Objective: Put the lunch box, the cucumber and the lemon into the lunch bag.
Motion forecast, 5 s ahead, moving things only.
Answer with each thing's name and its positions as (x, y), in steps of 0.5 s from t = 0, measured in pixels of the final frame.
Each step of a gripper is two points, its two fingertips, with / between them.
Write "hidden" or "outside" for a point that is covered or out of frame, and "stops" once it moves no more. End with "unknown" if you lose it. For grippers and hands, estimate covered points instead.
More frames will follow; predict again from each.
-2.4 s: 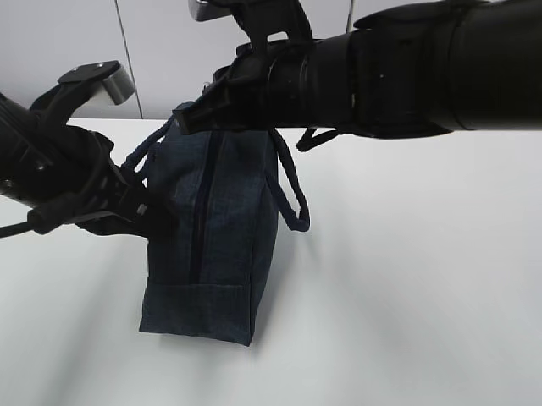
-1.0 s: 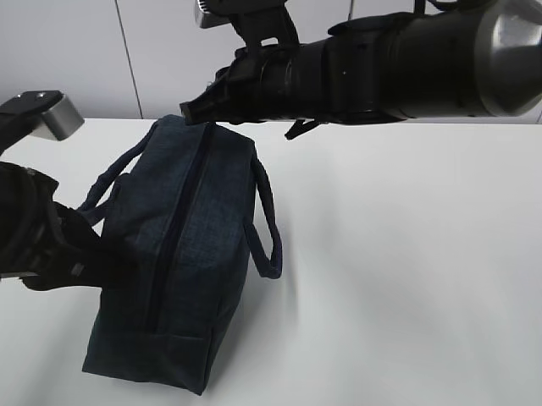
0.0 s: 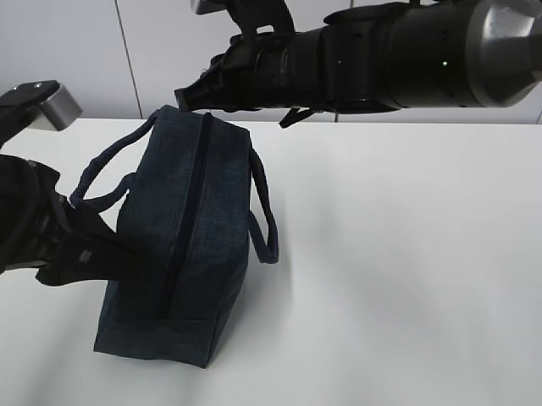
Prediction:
dark blue lunch bag: (181, 235) (178, 234) (167, 232) (165, 232) (158, 230) (145, 232) (127, 231) (110, 228) (103, 224) (94, 216) (85, 210)
robot's left gripper: (125, 260)/(142, 268) (117, 157)/(143, 158) (132, 154)/(155, 151) (145, 166)/(160, 164) (149, 165)/(149, 165) (124, 161)/(124, 161) (112, 176)/(112, 176) (105, 166)/(105, 166) (89, 153)/(89, 153) (75, 145)/(75, 145) (64, 126)/(64, 126)
robot's right gripper: (214, 81)/(214, 81) (215, 81)/(215, 81) (214, 81)/(214, 81) (209, 81)/(209, 81) (209, 81)/(209, 81) (206, 75)/(206, 75) (202, 75)/(202, 75) (200, 71)/(200, 71) (192, 70)/(192, 70) (192, 61)/(192, 61) (184, 59)/(184, 59)

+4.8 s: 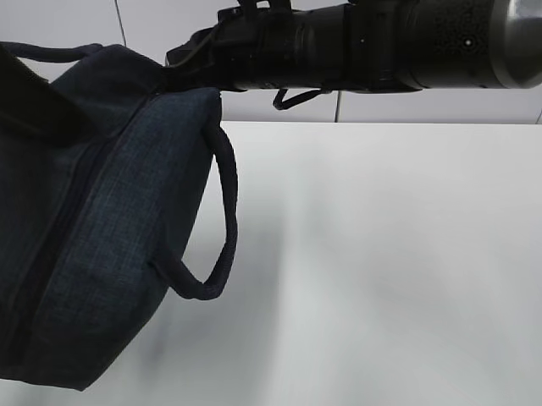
dark blue lunch bag: (89, 213) (78, 203) (76, 204) (90, 231) (132, 214) (239, 180) (285, 161) (285, 178) (272, 184) (264, 186) (264, 186)
robot's left gripper: (71, 134)/(72, 134) (46, 113)/(46, 113) (39, 109)/(39, 109) (48, 130)/(48, 130) (120, 124)/(120, 124) (231, 83)/(231, 83) (293, 59)/(293, 59) (291, 104)/(291, 104) (261, 119)/(261, 119) (230, 135)/(252, 117) (174, 98)/(200, 90)
robot's right gripper: (189, 60)/(189, 60) (181, 54)/(181, 54) (176, 52)/(176, 52) (186, 56)/(211, 49) outside outside outside outside stops

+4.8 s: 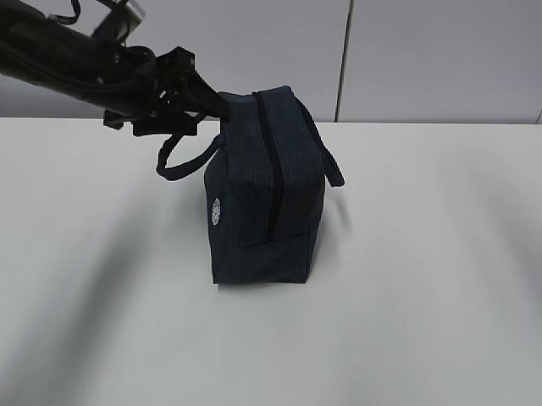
robot's left gripper: (200, 125)/(224, 111) (120, 17)/(151, 17) outside outside outside outside stops

